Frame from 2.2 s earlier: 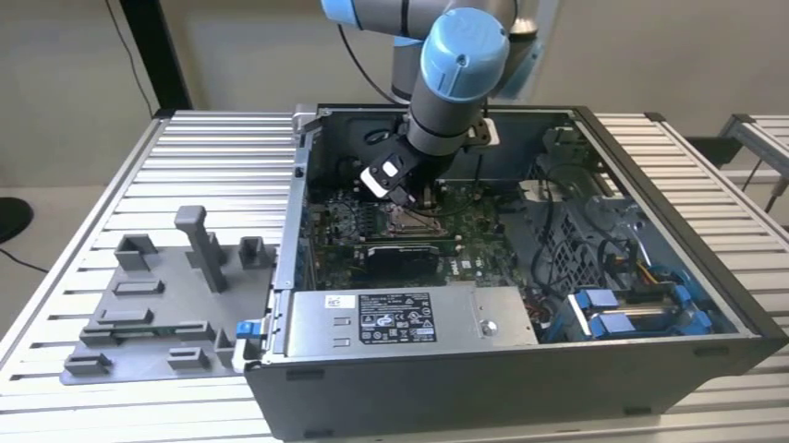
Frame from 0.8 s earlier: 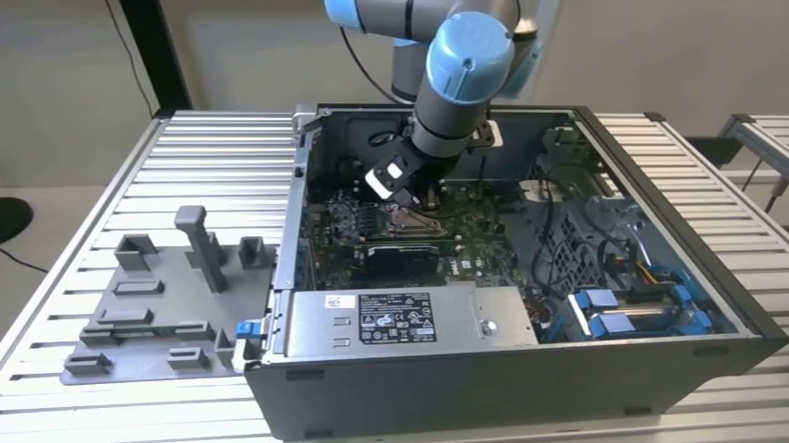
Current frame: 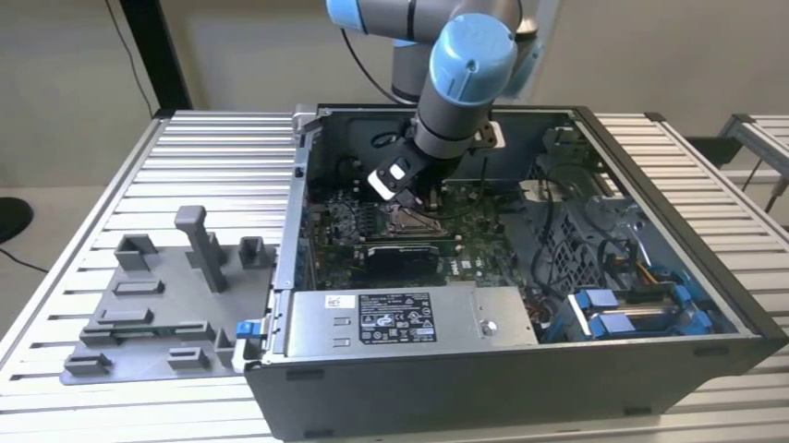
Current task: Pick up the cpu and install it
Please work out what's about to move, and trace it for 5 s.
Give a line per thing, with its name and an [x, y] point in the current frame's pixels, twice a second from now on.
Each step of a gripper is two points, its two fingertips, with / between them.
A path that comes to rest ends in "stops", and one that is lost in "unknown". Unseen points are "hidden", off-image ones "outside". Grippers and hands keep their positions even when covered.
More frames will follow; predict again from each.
gripper: [412, 199]/[412, 199] [413, 200]/[413, 200] [413, 200]/[413, 200] [413, 200]/[413, 200] [413, 200]/[413, 200] [413, 200]/[413, 200] [413, 200]/[413, 200] [413, 200]/[413, 200] [412, 195]/[412, 195] [405, 190]/[405, 190] [394, 190]/[394, 190]

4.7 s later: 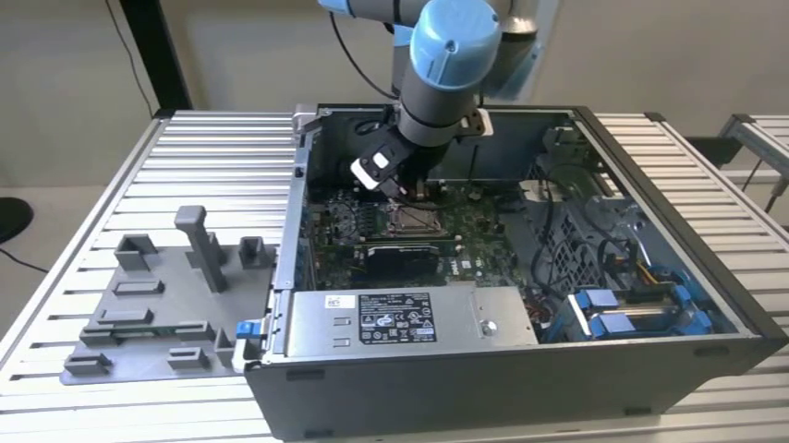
gripper: [400, 189]/[400, 189] [393, 192]/[393, 192] [384, 193]/[384, 193] [384, 194]/[384, 194] [384, 193]/[384, 193] [385, 193]/[385, 193] [387, 193]/[387, 193] [387, 194]/[387, 194] [389, 194]/[389, 194] stops

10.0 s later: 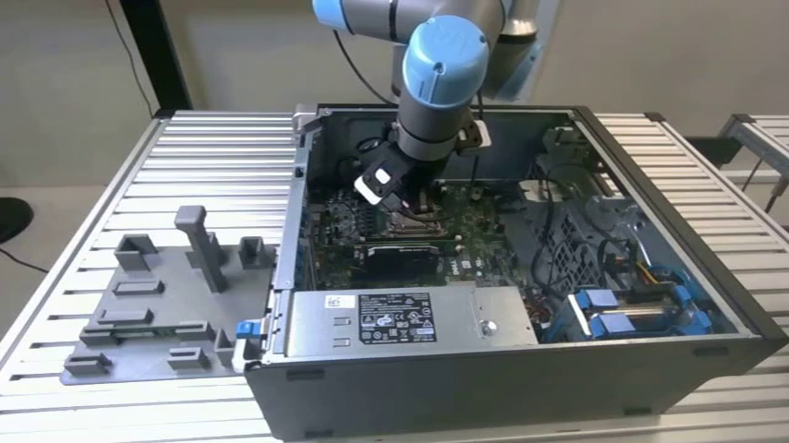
gripper: [406, 201]/[406, 201] [407, 202]/[407, 202] [407, 202]/[407, 202] [407, 202]/[407, 202] [408, 203]/[408, 203] [408, 199]/[408, 199] [409, 190]/[409, 190] [410, 184]/[410, 184] stops

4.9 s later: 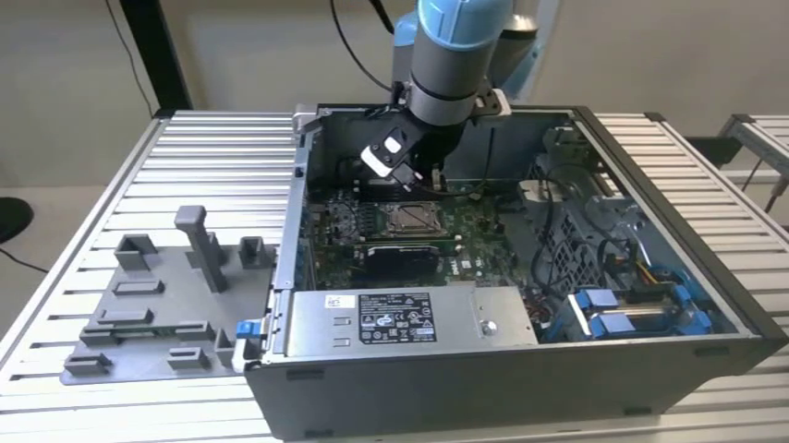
gripper: [415, 188]/[415, 188] [417, 184]/[417, 184] [418, 193]/[418, 193] [420, 202]/[420, 202] [429, 209]/[429, 209] [436, 210]/[436, 210] [436, 210]/[436, 210] [436, 211]/[436, 211] [436, 211]/[436, 211] [434, 211]/[434, 211] [418, 211]/[418, 211]

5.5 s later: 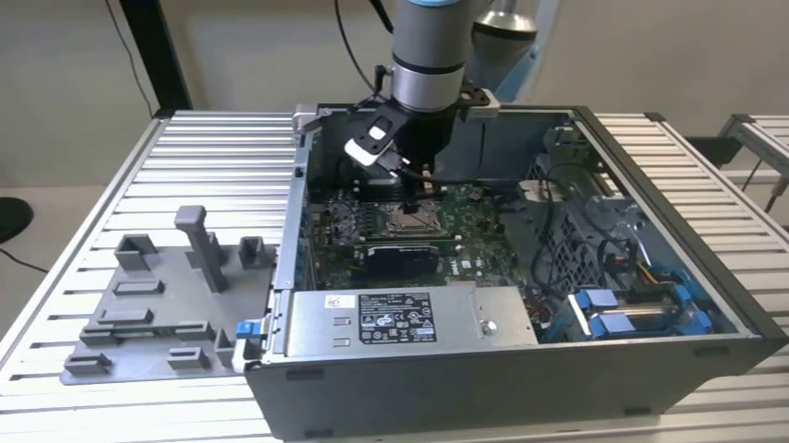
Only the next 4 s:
gripper: [408, 212]/[408, 212] [404, 212]/[404, 212] [403, 215]/[403, 215] [399, 217]/[399, 217] [396, 220]/[396, 220] [394, 221]/[394, 221] stops

